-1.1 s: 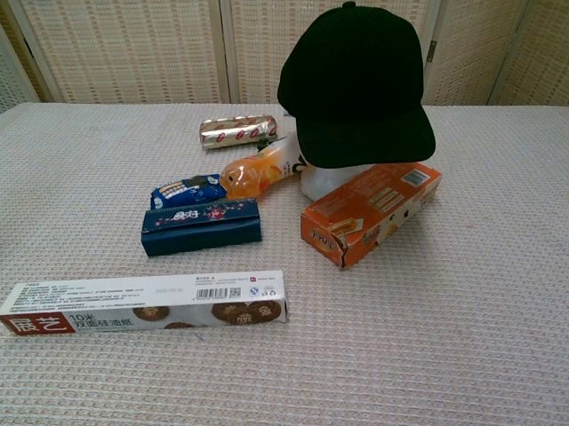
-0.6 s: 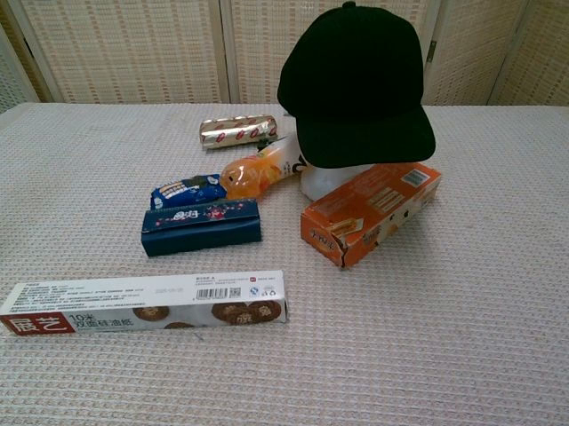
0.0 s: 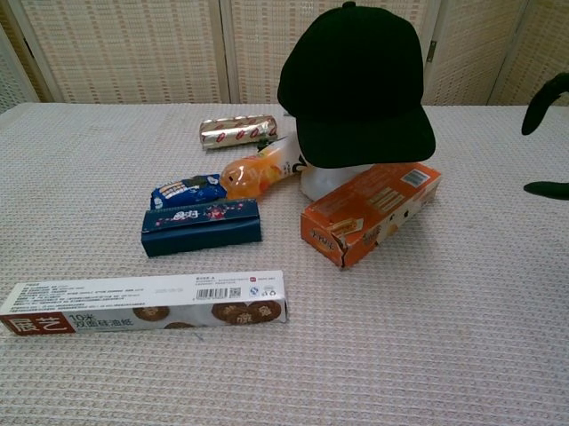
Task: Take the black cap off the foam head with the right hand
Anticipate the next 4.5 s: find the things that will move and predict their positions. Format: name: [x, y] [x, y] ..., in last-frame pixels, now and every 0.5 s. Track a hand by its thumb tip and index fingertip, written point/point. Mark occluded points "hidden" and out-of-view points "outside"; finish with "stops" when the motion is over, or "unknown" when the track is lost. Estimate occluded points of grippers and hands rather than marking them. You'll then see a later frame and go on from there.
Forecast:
black baseball cap: [355, 87] [355, 87] [355, 87] [354, 80] [353, 50] [359, 28] [387, 14] [462, 56] [474, 114] [467, 145]
right five-fingered robot hand: [525, 187]/[525, 133] [445, 180]/[439, 129] [407, 170]/[400, 126] [402, 138]/[400, 117] [414, 75]/[415, 62] [409, 9]/[410, 0] outside outside [509, 123]/[507, 106] [516, 135]/[520, 76]

